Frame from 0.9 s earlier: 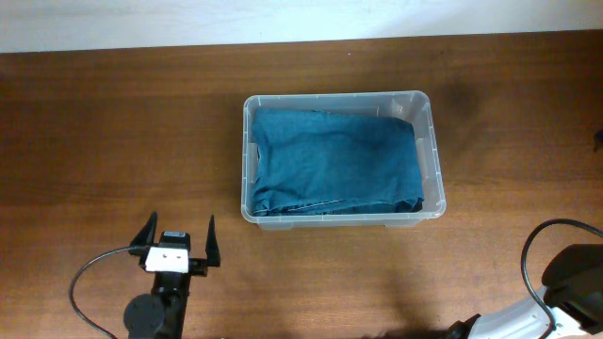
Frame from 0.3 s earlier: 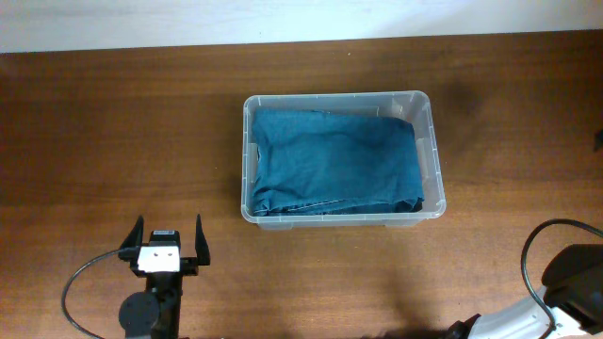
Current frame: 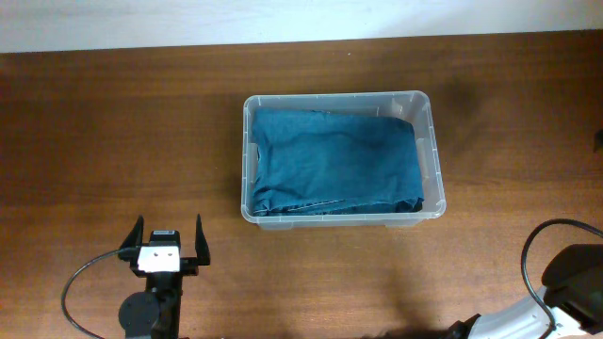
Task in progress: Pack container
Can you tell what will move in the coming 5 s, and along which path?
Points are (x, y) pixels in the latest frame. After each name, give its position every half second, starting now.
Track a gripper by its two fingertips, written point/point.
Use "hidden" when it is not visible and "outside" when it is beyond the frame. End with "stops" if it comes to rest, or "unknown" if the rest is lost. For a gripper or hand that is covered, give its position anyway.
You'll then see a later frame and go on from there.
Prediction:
robot's right gripper: (599, 152)/outside (599, 152)/outside outside (544, 172)/outside (529, 240)/(596, 277) (459, 203)/(512, 209) (435, 200)/(482, 203) (430, 196)/(479, 194) (418, 203)/(465, 200) stops

